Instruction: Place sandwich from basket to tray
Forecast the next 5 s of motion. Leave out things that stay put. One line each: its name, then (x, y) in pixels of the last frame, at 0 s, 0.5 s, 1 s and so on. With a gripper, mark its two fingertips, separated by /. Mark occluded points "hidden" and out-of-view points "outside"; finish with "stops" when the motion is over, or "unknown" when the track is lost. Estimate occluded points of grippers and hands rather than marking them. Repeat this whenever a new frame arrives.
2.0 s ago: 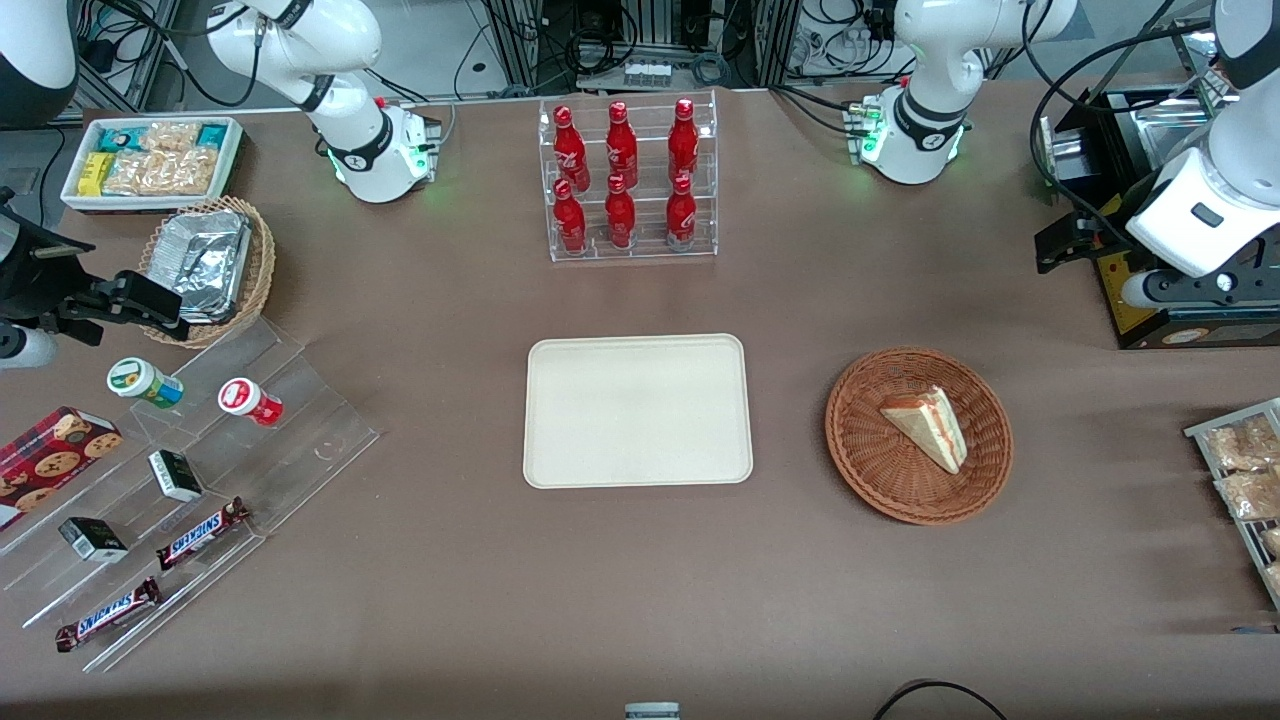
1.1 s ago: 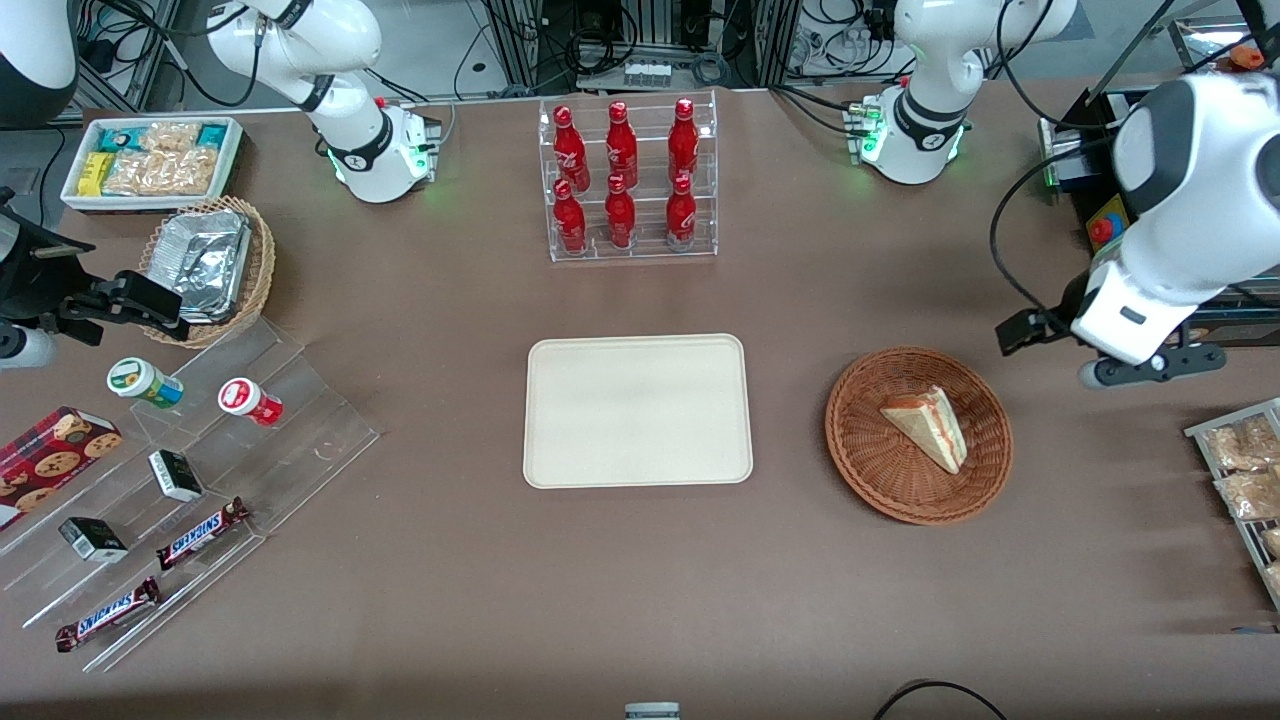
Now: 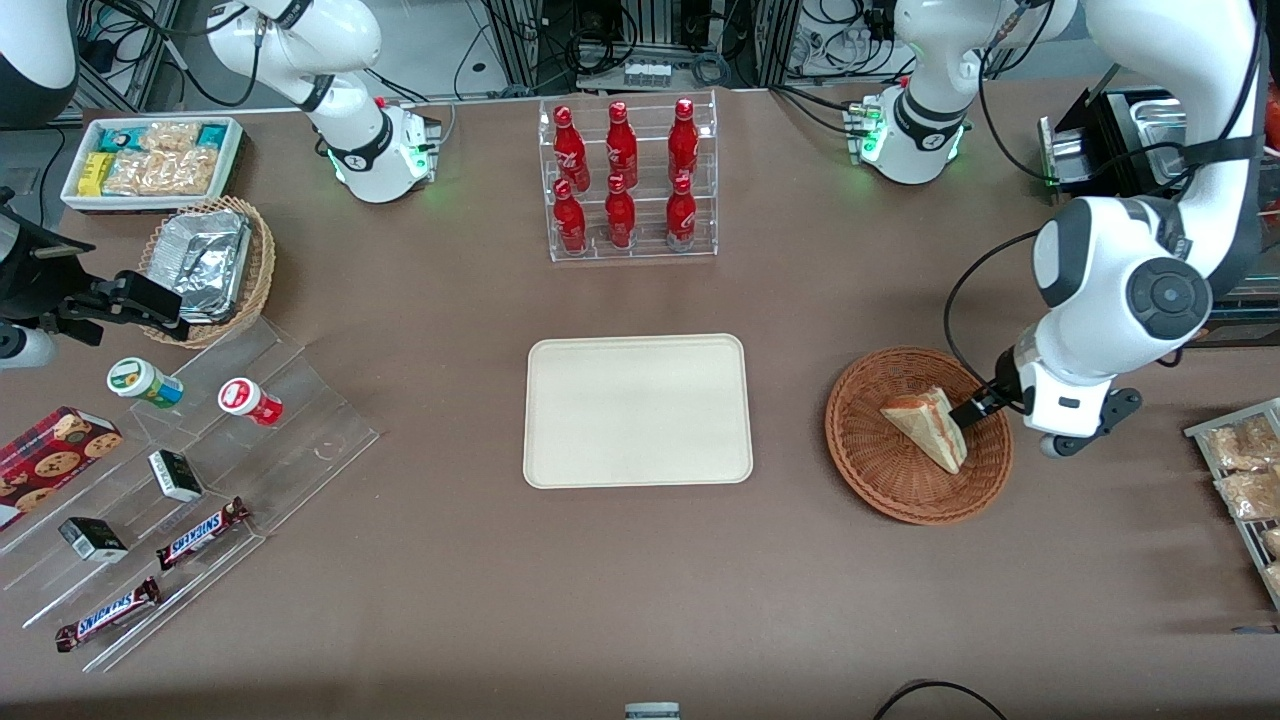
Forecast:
triangular sandwich: (928, 426) (928, 426) (930, 426) (934, 426) (939, 423) (941, 411) (883, 413) (797, 418) (745, 432) (710, 446) (684, 442)
gripper: (958, 418)/(1005, 384) (924, 425)/(963, 390) (914, 431)/(946, 393) (919, 425)/(931, 408) (934, 407)/(943, 399) (951, 388)/(960, 384) (890, 385)/(900, 384) (808, 385)/(817, 386) (742, 400)/(751, 400) (704, 421)/(713, 421) (677, 418)/(686, 417)

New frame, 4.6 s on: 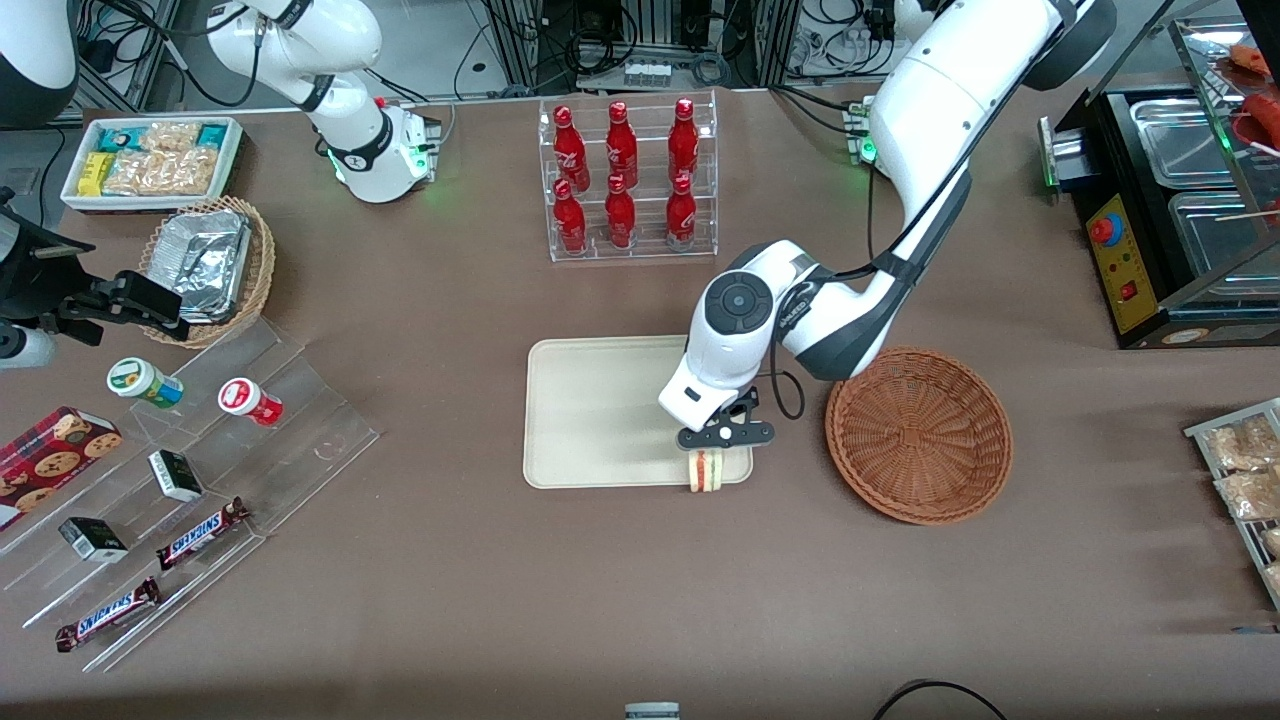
triangular sandwich: (704, 448) (680, 440) stops
gripper: (701, 422)/(710, 421) (673, 417)/(681, 416) (669, 417)/(678, 417) (656, 417)/(693, 416) (648, 421)/(702, 418) (662, 433)/(719, 426) (706, 451)/(769, 437) (771, 455)/(837, 433) (862, 458)/(931, 428) (973, 419)/(1048, 390) (1052, 325)/(1141, 320)

